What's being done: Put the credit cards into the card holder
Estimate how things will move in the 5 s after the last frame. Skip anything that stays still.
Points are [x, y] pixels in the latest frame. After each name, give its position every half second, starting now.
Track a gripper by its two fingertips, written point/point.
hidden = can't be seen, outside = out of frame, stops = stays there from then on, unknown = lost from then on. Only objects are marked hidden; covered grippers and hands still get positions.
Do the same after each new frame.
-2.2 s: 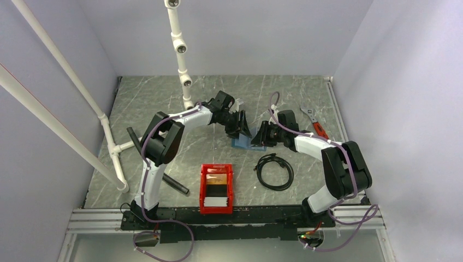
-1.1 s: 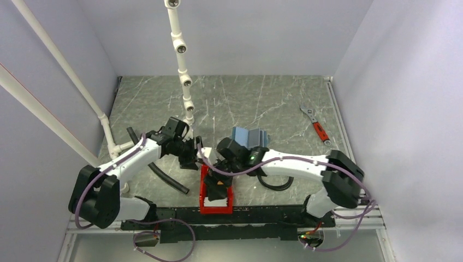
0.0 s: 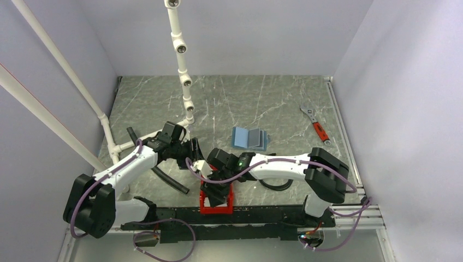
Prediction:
silver credit card: hidden [216, 198] [226, 174] [238, 150] [250, 125] [248, 130] [244, 136] [243, 140] [244, 140] stops
robot's left gripper: [198, 167]/[207, 164] [198, 168]/[207, 164] [192, 151]/[206, 146] [220, 128]/[227, 123] [245, 130]/[247, 128] [244, 127]/[244, 127] [238, 143]/[238, 143] [239, 141]/[239, 141] [241, 141]/[241, 141] stops
robot's right gripper: [211, 206]/[214, 197] [212, 198]/[212, 197] [214, 171]/[214, 171] [245, 131]/[245, 131] [251, 119]/[251, 119] [255, 127]/[256, 129] [258, 143]/[258, 143] stops

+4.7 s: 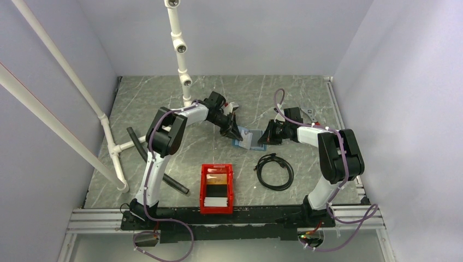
silver credit card: [246, 140] [247, 138] [248, 137] [249, 137] [252, 136] [255, 137] [256, 139] stops
robot's left gripper: [243, 140]/[243, 140] [243, 138]/[243, 138] [244, 136]/[244, 136] [244, 136]/[244, 136] [250, 137]/[250, 137] [248, 140]/[253, 138] [252, 140]/[258, 140] [249, 138]/[262, 138] [254, 134]/[265, 133] [244, 137]/[258, 137] [228, 134]/[242, 131]
robot's right gripper: [259, 142]/[259, 142] [259, 142]/[259, 142] [259, 142]/[259, 142] [259, 142]/[259, 142] [259, 141]/[259, 141] [262, 138]/[265, 139] [263, 138]/[263, 138] [263, 138]/[264, 139] [264, 140]/[264, 140] [263, 137]/[268, 139] [272, 134]/[285, 139]

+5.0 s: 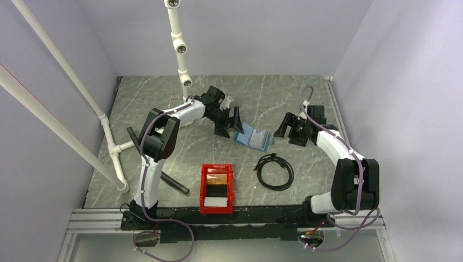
robot's left gripper: [230, 137]/[244, 133] [256, 136]/[262, 135] [262, 143]/[265, 142] [240, 120]/[250, 117] [241, 136]/[241, 135] [254, 137]/[254, 137] stops
robot's right gripper: [275, 135]/[289, 141] [278, 138]/[284, 141] [277, 138]/[280, 140] [273, 138]/[281, 143] [268, 137]/[273, 139] [264, 138]/[266, 138] [265, 135]/[272, 137] [266, 134]/[270, 135] stops

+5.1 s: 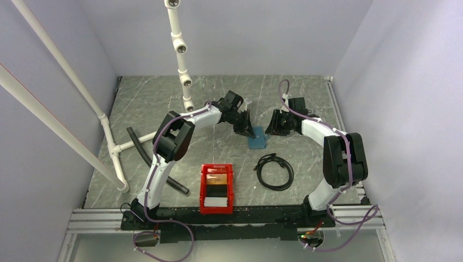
robot's right gripper: [266, 132]/[271, 133] [268, 133]/[269, 133] [267, 132]/[267, 132] [260, 133]/[260, 133] [258, 133]/[258, 133] [257, 134]/[258, 135] [255, 136]/[262, 135] [259, 133]/[265, 131] [262, 134]/[265, 134] [264, 133]/[264, 133] [260, 134]/[260, 134]

